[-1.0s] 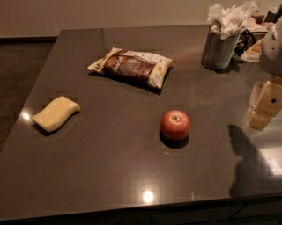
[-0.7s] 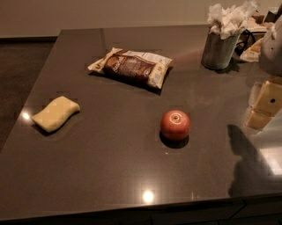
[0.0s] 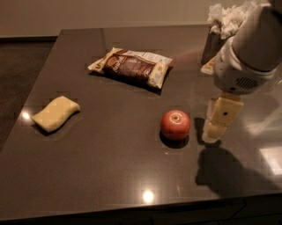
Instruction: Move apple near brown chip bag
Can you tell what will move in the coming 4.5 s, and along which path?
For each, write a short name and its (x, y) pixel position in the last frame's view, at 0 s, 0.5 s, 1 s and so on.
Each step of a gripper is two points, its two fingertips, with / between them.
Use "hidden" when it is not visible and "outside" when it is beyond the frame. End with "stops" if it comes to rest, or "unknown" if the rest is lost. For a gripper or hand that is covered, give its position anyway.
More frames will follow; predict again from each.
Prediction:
red apple: (175, 125) (175, 125) (175, 125) (175, 125) (175, 123) (173, 111) (171, 95) (169, 90) (167, 90) (167, 89)
robot gripper: (210, 140)/(202, 70) (197, 144)/(190, 79) (185, 149)/(177, 87) (175, 148)/(169, 97) (172, 138)/(167, 108) (169, 124)/(167, 97) (163, 106)/(165, 83) (161, 100)/(163, 79) (158, 98)/(161, 78) (158, 98)/(161, 77)

